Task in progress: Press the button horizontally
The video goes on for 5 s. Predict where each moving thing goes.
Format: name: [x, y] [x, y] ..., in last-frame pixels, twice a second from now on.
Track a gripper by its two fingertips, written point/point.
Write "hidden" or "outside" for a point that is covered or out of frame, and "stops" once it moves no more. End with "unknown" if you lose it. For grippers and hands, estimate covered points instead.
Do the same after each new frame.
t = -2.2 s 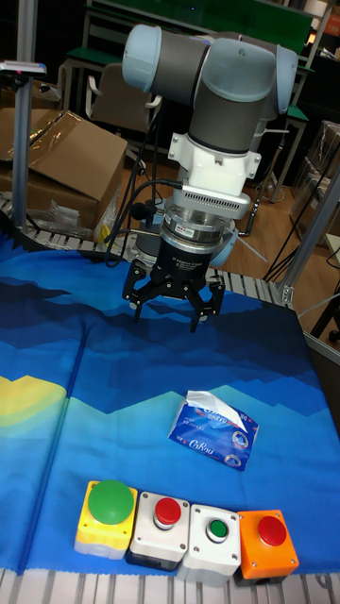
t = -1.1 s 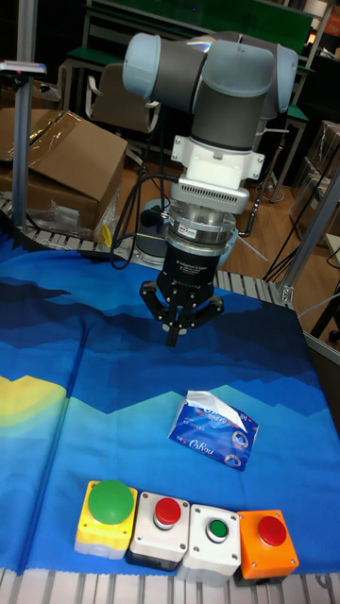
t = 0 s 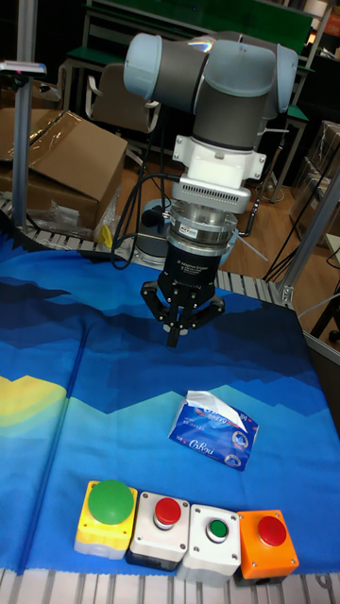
black two-finger gripper: [169, 346]/[174, 346] [169, 346]/[174, 346] [168, 346]/[173, 346] [165, 346]/[170, 346] [162, 348]/[166, 348] [153, 351]/[157, 352] [141, 354]/[145, 354] [138, 355]/[142, 356] [137, 354]/[142, 355] [133, 350]/[137, 350] [118, 346]/[122, 346]

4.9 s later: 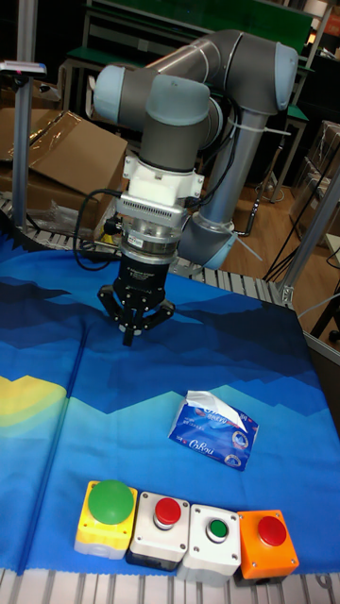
black two-finger gripper: [125, 344]/[129, 344] [89, 353]/[93, 354] [49, 363]/[53, 364] [37, 370]/[42, 370] [41, 370]/[45, 370] [36, 369]/[40, 368] [27, 373]/[31, 372] [14, 378]/[18, 377] [2, 376]/[5, 374] outside outside

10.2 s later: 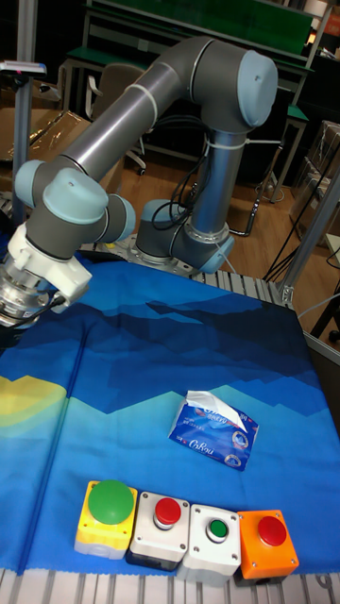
black two-finger gripper: outside outside outside [9, 374]/[13, 373] [29, 360]/[33, 360] [43, 349]/[47, 349] [35, 349]/[39, 349] [54, 336]/[59, 337] [108, 337]/[113, 338] [133, 339]/[137, 340] [132, 340]/[136, 341]

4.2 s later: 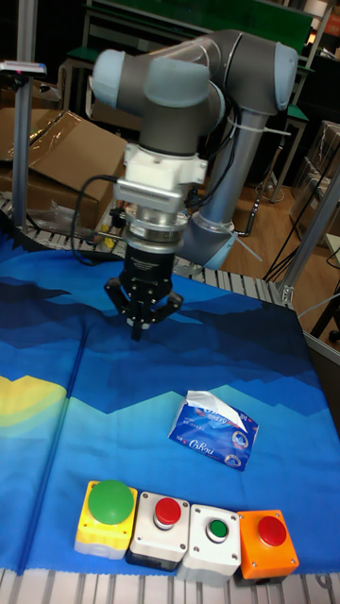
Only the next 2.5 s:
black two-finger gripper: [133, 339]/[138, 340] [132, 340]/[137, 341] [131, 341]/[136, 342] [134, 344]/[138, 345] [141, 350]/[145, 351] [145, 353]/[149, 355]

